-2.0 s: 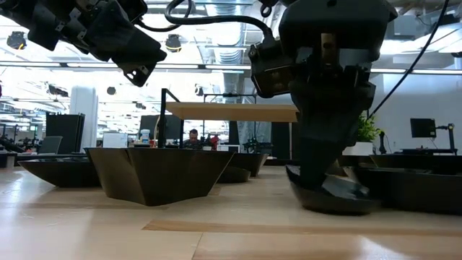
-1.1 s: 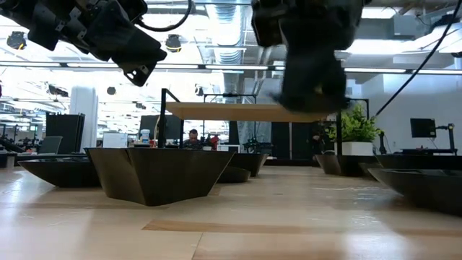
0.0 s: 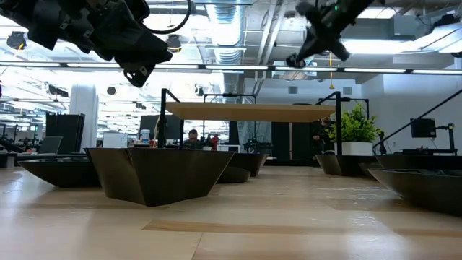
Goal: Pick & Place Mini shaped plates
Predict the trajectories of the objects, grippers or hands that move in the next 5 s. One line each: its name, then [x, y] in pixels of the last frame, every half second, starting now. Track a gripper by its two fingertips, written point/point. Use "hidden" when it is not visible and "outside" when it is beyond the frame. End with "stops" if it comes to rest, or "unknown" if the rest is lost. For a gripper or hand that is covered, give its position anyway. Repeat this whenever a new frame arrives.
small black shaped plate: [296, 61] [305, 94] [305, 100] [305, 101] [306, 103] [306, 103] [306, 103] [306, 103] [306, 103] [306, 103] hidden
robot's left gripper: [170, 56]/[166, 49] [177, 60]/[174, 53] [178, 60]/[175, 54] [178, 60]/[176, 53] [177, 59]/[175, 53] [172, 62]/[169, 55] [148, 44]/[144, 37] [138, 43]/[132, 35] stops
robot's right gripper: [297, 61]/[297, 61] [303, 92]/[303, 92] [301, 98]/[301, 98] [298, 96]/[300, 98] [295, 59]/[298, 62] [286, 10]/[285, 16] [256, 56]/[254, 61] [247, 77]/[244, 83] [236, 86]/[234, 91] [235, 97]/[230, 99] [245, 156]/[239, 152]

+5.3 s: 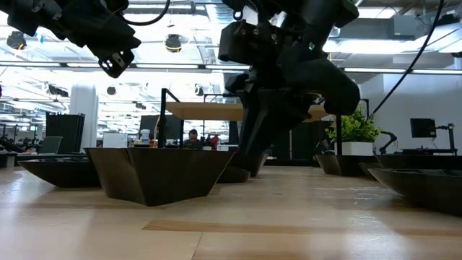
small black shaped plate: [227, 174] [227, 174] [227, 174] [227, 174] [230, 173] [235, 171] [237, 109] [242, 62] [264, 74] [286, 87] [301, 96]
robot's right gripper: [247, 159]/[240, 156] [250, 178]/[242, 173] [249, 177]/[241, 173] [245, 181]/[240, 178] [247, 186]/[241, 182] [246, 180]/[246, 179] [251, 137]/[251, 137] [249, 45]/[249, 45] [256, 43]/[256, 43] [286, 84]/[286, 84] [292, 98]/[292, 98]

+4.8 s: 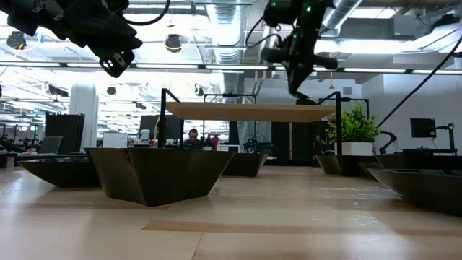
small black shaped plate: [299, 94] [305, 100] [306, 103] [306, 103] [306, 103] [306, 103] [306, 103] [306, 103] [306, 103] [306, 103] hidden
robot's left gripper: [139, 44]/[134, 35] [139, 44]/[134, 35] [139, 44]/[134, 35] [139, 44]/[134, 35] [139, 44]/[134, 36] [139, 44]/[134, 36] [141, 44]/[136, 36] [152, 36]/[149, 28] [166, 46]/[163, 39] [166, 51]/[162, 44] [160, 50]/[156, 42]
robot's right gripper: [290, 94]/[290, 94] [295, 98]/[295, 98] [296, 99]/[300, 99] [278, 75]/[282, 75] [233, 30]/[233, 32] [222, 40]/[220, 41] [218, 35]/[217, 38] [248, 55]/[246, 57] [240, 81]/[238, 82] [226, 129]/[221, 126] [212, 146]/[207, 142]

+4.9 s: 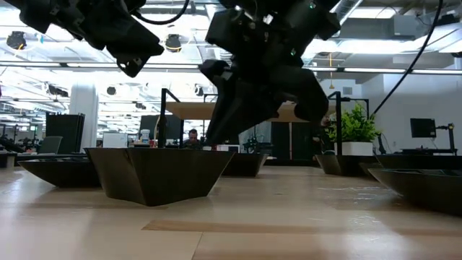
robot's left gripper: [161, 50]/[156, 43] [158, 50]/[153, 43] [157, 51]/[152, 43] [157, 51]/[152, 43] [155, 49]/[150, 41] [148, 46]/[143, 38] [125, 47]/[119, 40] [124, 48]/[118, 41] [123, 47]/[116, 40] [125, 44]/[118, 37] [125, 44]/[118, 37]
robot's right gripper: [213, 143]/[208, 140] [203, 160]/[197, 156] [197, 173]/[191, 168] [196, 174]/[191, 169] [206, 158]/[201, 154] [232, 97]/[232, 97] [217, 94]/[223, 100] [214, 125]/[222, 132] [223, 146]/[235, 154] [203, 163]/[230, 181] [210, 172]/[227, 183]

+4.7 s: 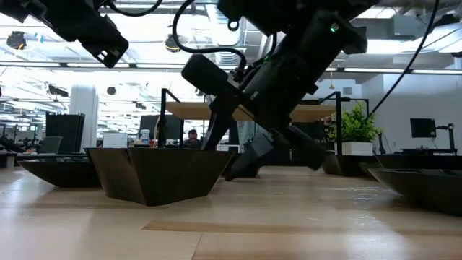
small black shaped plate: hidden hidden [214, 165] [224, 127] [268, 73] [306, 62] [306, 90] [305, 95] [306, 97] [307, 100] [308, 101]
robot's left gripper: [125, 44]/[118, 37] [125, 44]/[118, 37] [125, 44]/[118, 37] [125, 44]/[118, 37] [132, 38]/[126, 32] [150, 37]/[147, 31] [159, 42]/[158, 36] [165, 45]/[163, 39] [165, 42]/[164, 36] stops
robot's right gripper: [202, 167]/[227, 183] [213, 175]/[225, 182] [221, 169]/[222, 170] [236, 130]/[236, 131] [280, 44]/[280, 45] [307, 62]/[307, 62] [304, 93]/[304, 93] [304, 95]/[304, 95] [306, 95]/[306, 95] [303, 95]/[305, 95] [300, 69]/[302, 70]

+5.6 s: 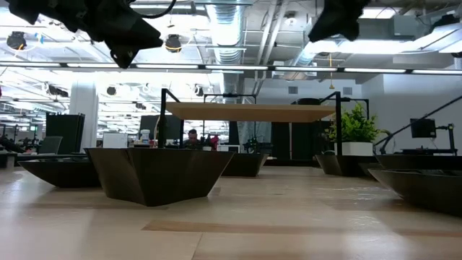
black faceted bowl: [346, 165] [346, 165] [346, 165] [346, 165] [346, 165] [346, 165] [344, 165] [337, 161] [306, 123] [280, 72] [273, 51]
robot's left gripper: [161, 44]/[158, 37] [153, 60]/[150, 55] stops
robot's right gripper: [309, 37]/[310, 40] [355, 101]/[357, 103] [363, 126]/[366, 127] [361, 133]/[369, 134] [359, 153]/[366, 155] [357, 160]/[365, 162] [360, 161]/[364, 162] [355, 156]/[356, 156] [324, 122]/[324, 122] [290, 66]/[290, 66] [280, 58]/[280, 58]

